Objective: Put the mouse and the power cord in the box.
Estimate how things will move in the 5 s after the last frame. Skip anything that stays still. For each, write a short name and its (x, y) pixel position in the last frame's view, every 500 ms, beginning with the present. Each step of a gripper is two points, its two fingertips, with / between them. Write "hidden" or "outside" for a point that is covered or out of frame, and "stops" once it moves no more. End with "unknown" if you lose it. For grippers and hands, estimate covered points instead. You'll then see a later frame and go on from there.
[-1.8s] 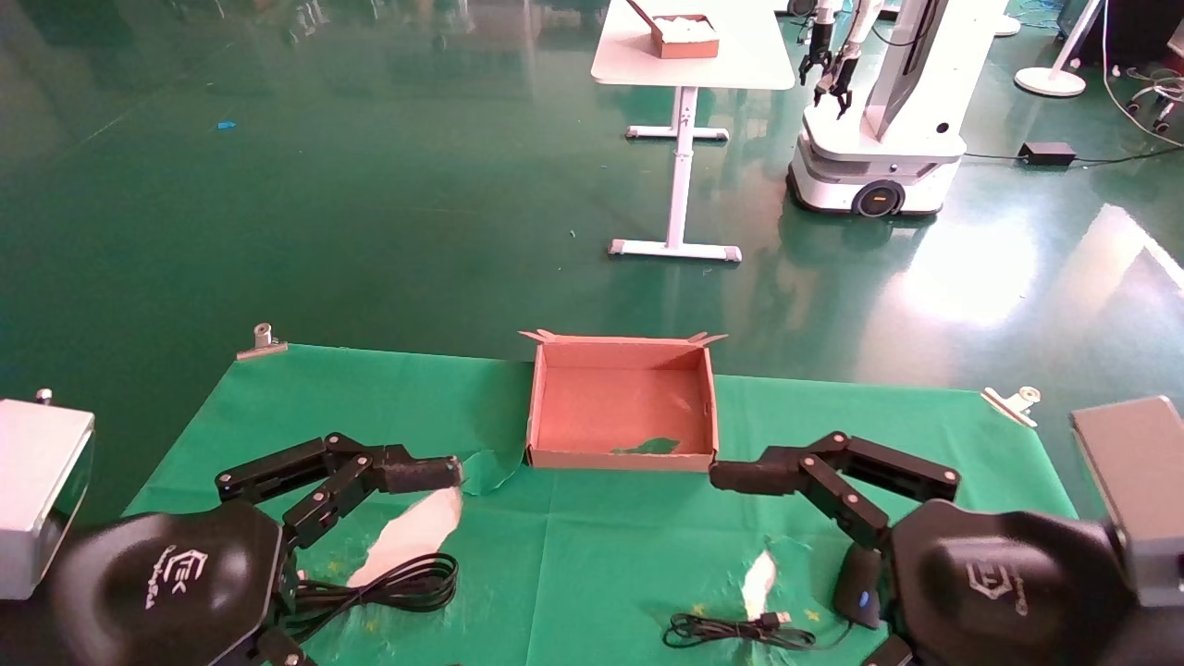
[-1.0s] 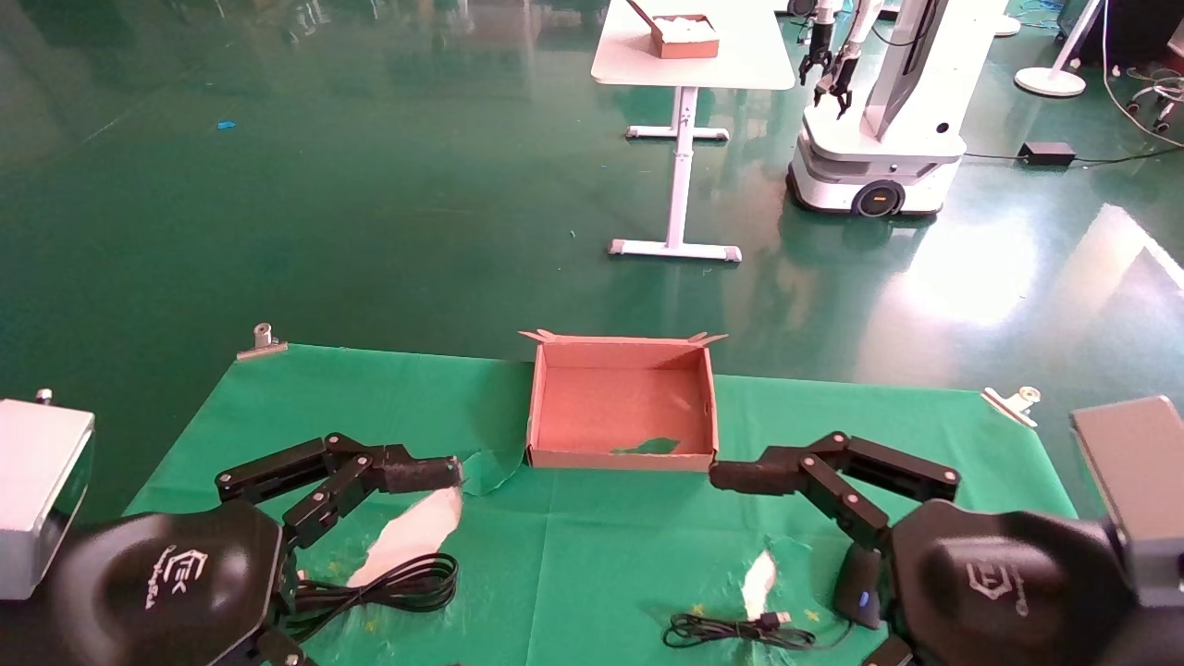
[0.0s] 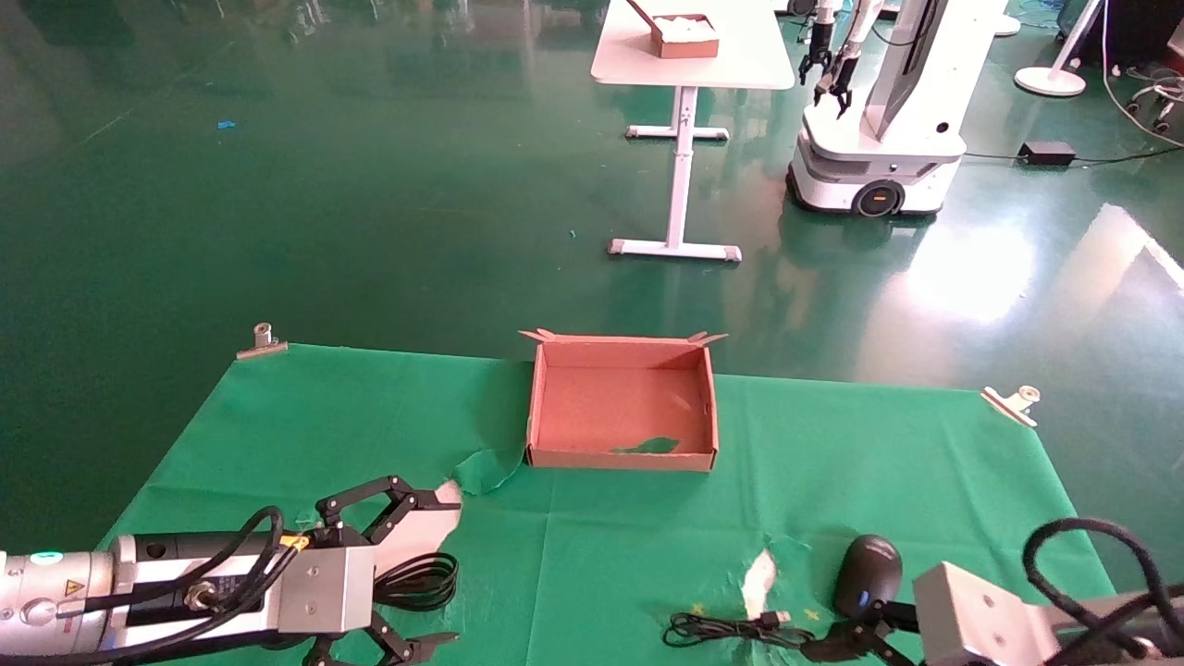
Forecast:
black coiled power cord: (357, 598) (357, 598) (357, 598) (357, 598) (357, 598) (357, 598) (357, 598) (357, 598) (357, 593) (355, 579) (352, 568)
robot's left gripper: (441, 631)/(448, 534) (386, 621)/(396, 541) (350, 616)/(357, 539) (363, 617)/(366, 542) (364, 608)/(367, 534) (363, 608)/(367, 534) (363, 608)/(367, 534) (364, 608)/(367, 534) (366, 602)/(368, 540) (369, 588)/(370, 554) (370, 576)/(371, 564)
robot's right gripper: outside/(809, 652) outside/(809, 653) outside/(807, 664) outside outside outside/(811, 607) (760, 650)/(757, 573) (748, 656)/(747, 582) (746, 649)/(745, 589) (743, 633)/(743, 606) (743, 623)/(743, 614)

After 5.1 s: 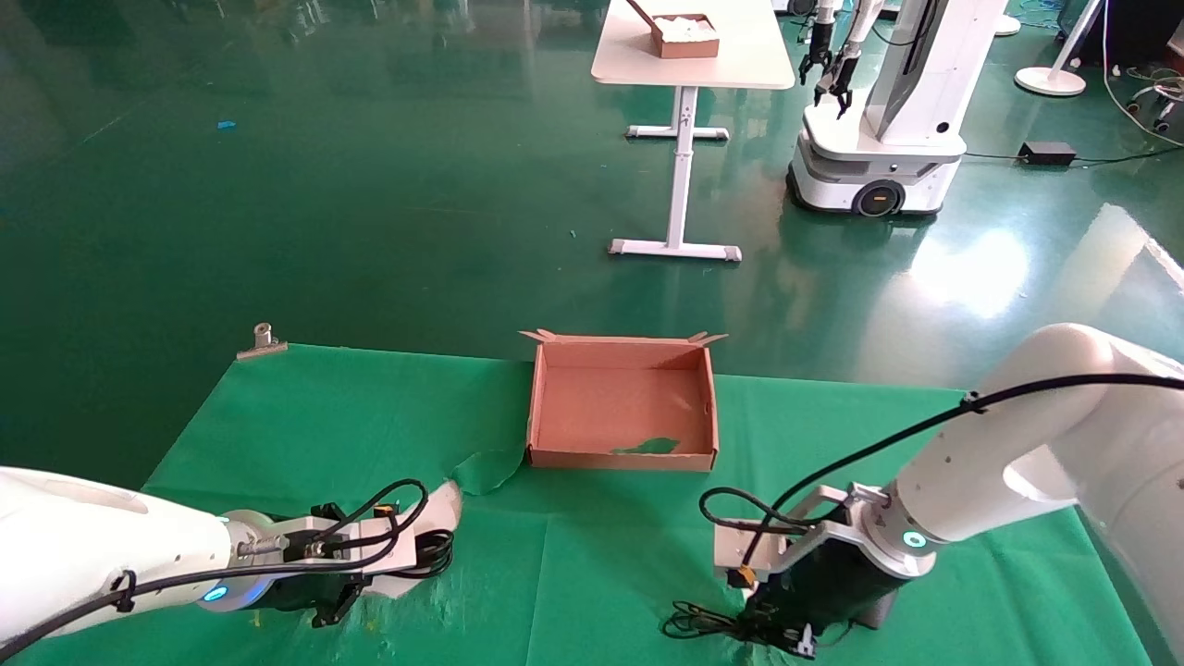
black coiled power cord: (352, 566) (450, 487) (576, 418) (650, 376) (643, 390) (631, 431) stops
black wired mouse: (866, 579) (877, 557) (884, 541) (868, 518) (841, 499) (849, 499) (824, 433) (799, 367) (745, 312) (690, 387) (686, 408)
robot's left gripper: (371, 572)/(371, 561) (482, 497)/(481, 487) (648, 414)/(647, 404) (667, 387)/(667, 378) (633, 390)/(633, 382) (629, 395)/(630, 384) (546, 372)/(543, 346) (380, 359)/(361, 311) (376, 365)/(352, 307) stops
robot's right gripper: (744, 616)/(744, 608) (782, 505)/(782, 498) (848, 423)/(848, 416) (887, 420)/(887, 412) (874, 421)/(874, 413) (862, 409)/(863, 401) (846, 397)/(847, 389) (771, 312)/(771, 305) (706, 236)/(706, 230) (665, 294)/(664, 288) (676, 325)/(675, 318)

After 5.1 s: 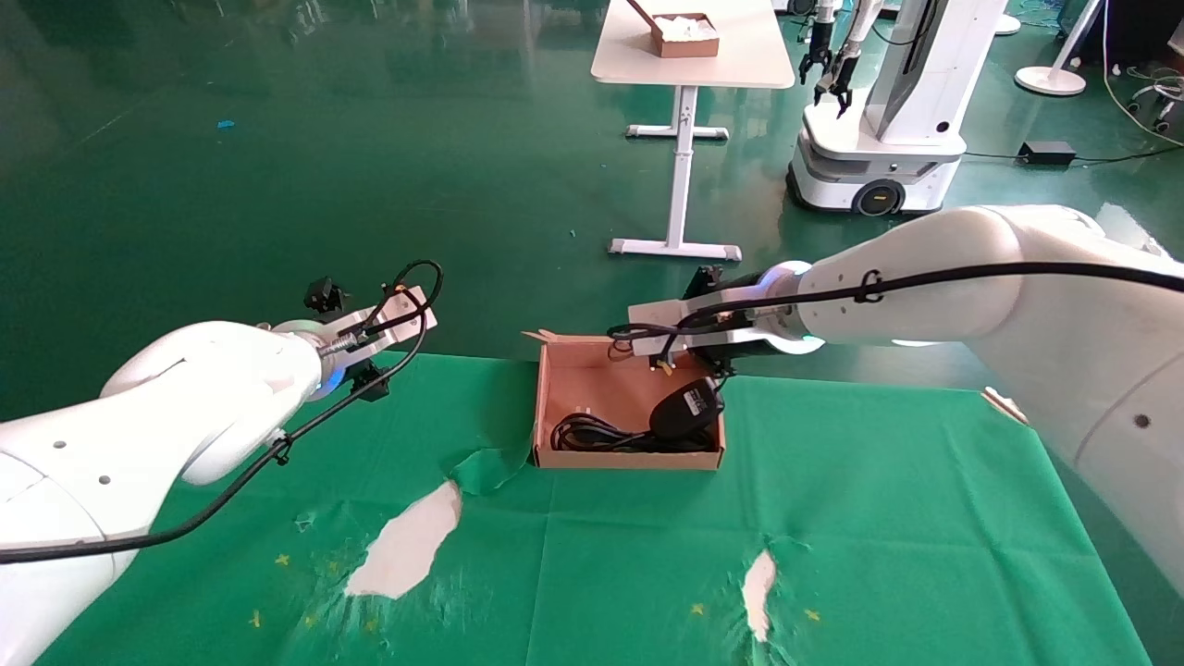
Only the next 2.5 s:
robot's left gripper: (375, 365)/(350, 307) (375, 365)/(351, 306) (375, 365)/(350, 307) (388, 445)/(357, 391) (449, 562)/(413, 512) (511, 597)/(478, 539)
robot's right gripper: (675, 325)/(674, 316) (668, 350)/(666, 324) (629, 443)/(639, 389) (609, 491)/(634, 417) (636, 523)/(664, 428) (708, 615)/(722, 467)

